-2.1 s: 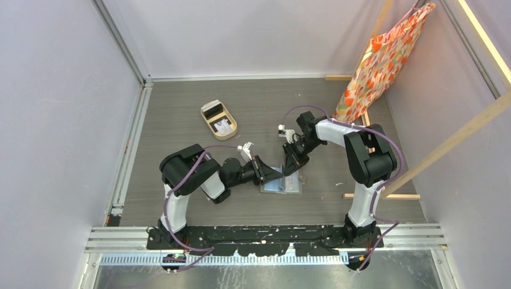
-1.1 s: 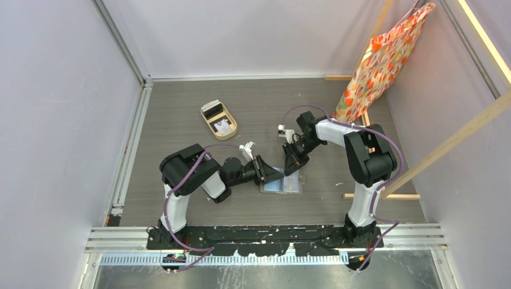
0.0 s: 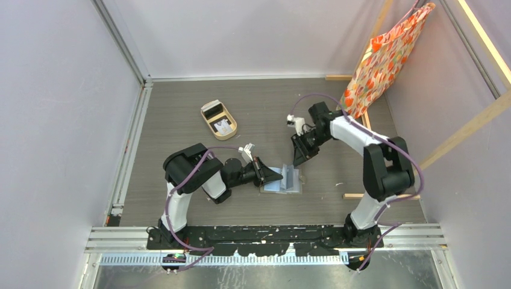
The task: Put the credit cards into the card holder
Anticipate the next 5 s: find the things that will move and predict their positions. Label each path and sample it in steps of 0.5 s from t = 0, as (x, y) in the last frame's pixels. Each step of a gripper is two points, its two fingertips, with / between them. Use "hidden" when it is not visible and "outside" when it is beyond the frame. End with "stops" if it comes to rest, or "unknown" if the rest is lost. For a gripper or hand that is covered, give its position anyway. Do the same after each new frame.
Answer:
robot's left gripper: (282, 175)/(282, 175) (281, 175)/(281, 175) (274, 177)/(274, 176) (262, 175)/(265, 174) (235, 159)/(251, 161) (216, 124)/(236, 127) (203, 92)/(221, 102) (207, 74)/(225, 88) (210, 96)/(220, 113) (208, 94)/(217, 109) (205, 95)/(214, 108)
robot's right gripper: (295, 165)/(297, 163) (291, 171)/(292, 170) (293, 180)/(294, 178) (293, 179)/(295, 178) (292, 173)/(293, 170) (298, 169)/(299, 165) (298, 169)/(299, 165) (308, 163)/(310, 160) (309, 167)/(310, 165) stops

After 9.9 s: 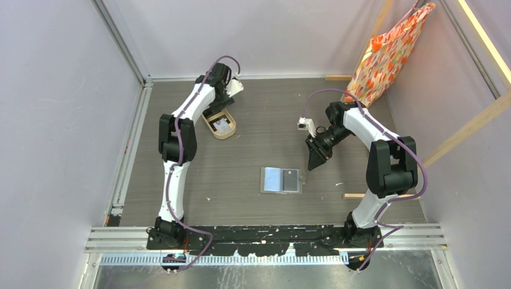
black credit card: (212, 110) (212, 110) (212, 110) (212, 109) (211, 107) hidden hidden hidden (256, 160) (277, 175) (286, 178)
robot's left gripper: (206, 97)/(214, 110) (207, 99)/(215, 113) (207, 101)/(213, 112) (206, 98)/(212, 108) (208, 100)/(211, 104) (210, 103)/(211, 103) (213, 102)/(213, 102) (243, 88)/(243, 89) (253, 157)/(254, 157) (276, 178)/(277, 178) (283, 176)/(283, 176)
robot's right gripper: (309, 169)/(310, 167) (309, 169)/(310, 167) (309, 169)/(310, 167) (309, 169)/(310, 167) (309, 169)/(310, 168) (309, 170)/(310, 168) (309, 170)/(310, 168) (307, 169)/(307, 167) (307, 171)/(310, 158) (297, 171)/(299, 164) (289, 172)/(289, 170)

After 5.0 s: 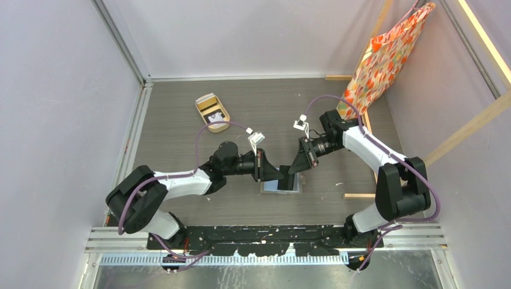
black credit card: (286, 178) (281, 179) (276, 180) (272, 181) (273, 180) stops
robot's left gripper: (283, 176)/(283, 176) (281, 178)/(284, 181) (285, 179)/(285, 180) (270, 182)/(270, 182) (268, 184)/(269, 184) (273, 182)/(273, 182) stops
robot's right gripper: (289, 172)/(289, 171) (290, 171)/(290, 171) (289, 172)/(289, 172) (299, 180)/(303, 166) (297, 183)/(299, 180) (294, 180)/(295, 180) (296, 182)/(296, 181) stops

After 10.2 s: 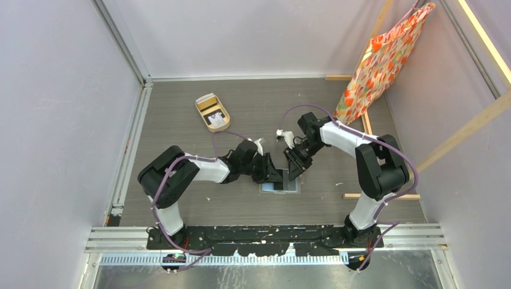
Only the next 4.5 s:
black credit card: (279, 180) (279, 180) (280, 180) (286, 180) (291, 181) (293, 181) stops
robot's left gripper: (276, 181)/(282, 179) (271, 182)/(277, 181) (274, 182)/(278, 181) (281, 182)/(285, 181) (286, 183)/(289, 182) (286, 183)/(289, 182) (289, 183)/(292, 182) (288, 182)/(292, 182) (269, 167)/(275, 169) (248, 175)/(266, 178)
robot's right gripper: (290, 179)/(291, 178) (290, 179)/(291, 178) (290, 179)/(292, 178) (291, 179)/(292, 178) (293, 178)/(294, 177) (304, 175)/(305, 174) (304, 179)/(305, 178) (304, 178)/(304, 177) (304, 173)/(306, 169) (307, 173)/(309, 167)

